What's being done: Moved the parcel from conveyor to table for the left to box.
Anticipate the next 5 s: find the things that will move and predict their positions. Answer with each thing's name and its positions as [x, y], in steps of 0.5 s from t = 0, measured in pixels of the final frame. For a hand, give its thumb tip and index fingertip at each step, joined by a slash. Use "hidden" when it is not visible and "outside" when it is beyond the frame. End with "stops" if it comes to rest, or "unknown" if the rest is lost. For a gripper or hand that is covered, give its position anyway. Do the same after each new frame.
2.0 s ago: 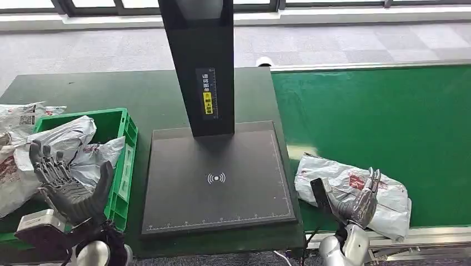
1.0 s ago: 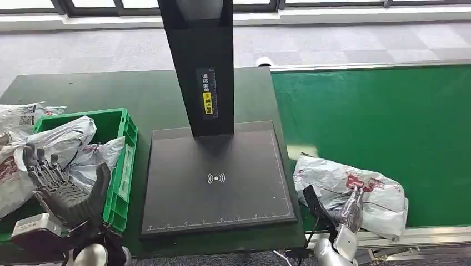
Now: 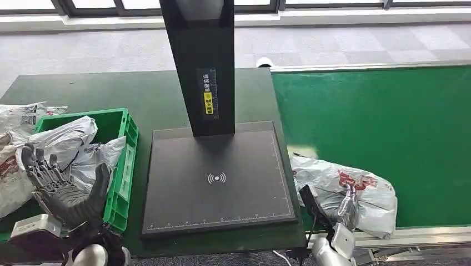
white plastic parcel with red print: [344, 194] [339, 195] [336, 197] [353, 178] [374, 156] [376, 145] [311, 149] [263, 158] [250, 168] [239, 176] [238, 180]
left robot hand: [102, 165]/[27, 146] [103, 165]/[28, 146] [102, 167]/[27, 148] [101, 168]/[25, 150] [105, 166]/[29, 146] [108, 164]/[34, 143] [115, 160]/[43, 135] [122, 156]/[53, 128] [127, 153]/[61, 125] [132, 151]/[69, 121] [137, 150]/[75, 120]
right robot hand: [322, 201]/[349, 185] [324, 196]/[342, 190] [328, 197]/[337, 192] [342, 177]/[349, 170] [386, 170]/[392, 162] [399, 166]/[405, 157] [340, 157]/[343, 148] [293, 155]/[295, 147] [277, 160]/[280, 152] [258, 164]/[265, 151] [251, 170]/[281, 136]

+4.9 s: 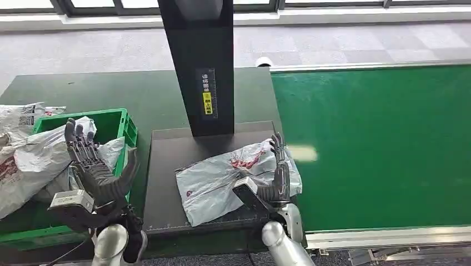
white plastic parcel with red print: [238, 180] [238, 180] [238, 180] [238, 180] [238, 180] [238, 180] [246, 183] [250, 184] stops
left robot hand: [134, 149]/[71, 120] [150, 151]/[91, 118] [182, 159]/[136, 119] [222, 173]/[191, 129] [230, 185]/[206, 143] [235, 194]/[216, 156] [241, 195]/[227, 159] [244, 195]/[232, 161] stops
right robot hand: [247, 173]/[273, 140] [269, 158]/[314, 124] [305, 150]/[372, 113] [339, 149]/[423, 111] [339, 149]/[422, 110] [336, 149]/[419, 109] [332, 149]/[413, 109] stops

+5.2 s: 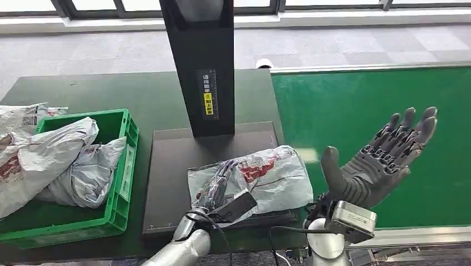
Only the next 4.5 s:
white plastic parcel with red print: [251, 184] [251, 184] [252, 183] [246, 182] [146, 101] [96, 82] [55, 94] [38, 109] [36, 125] [35, 138]
left robot hand: [245, 195]/[235, 162] [245, 195]/[235, 162] [243, 190]/[237, 173] [238, 187]/[233, 179] [137, 123]/[127, 113] [85, 113]/[67, 101] [50, 122]/[31, 113] [31, 130]/[13, 122] [22, 137]/[6, 128] [15, 143]/[1, 132]
right robot hand: [330, 148]/[411, 109] [330, 148]/[411, 109] [330, 149]/[410, 110] [330, 150]/[409, 112] [339, 157]/[416, 123] [341, 158]/[419, 125] [348, 165]/[428, 133] [352, 168]/[432, 138] [353, 170]/[433, 141] [355, 171]/[434, 143]

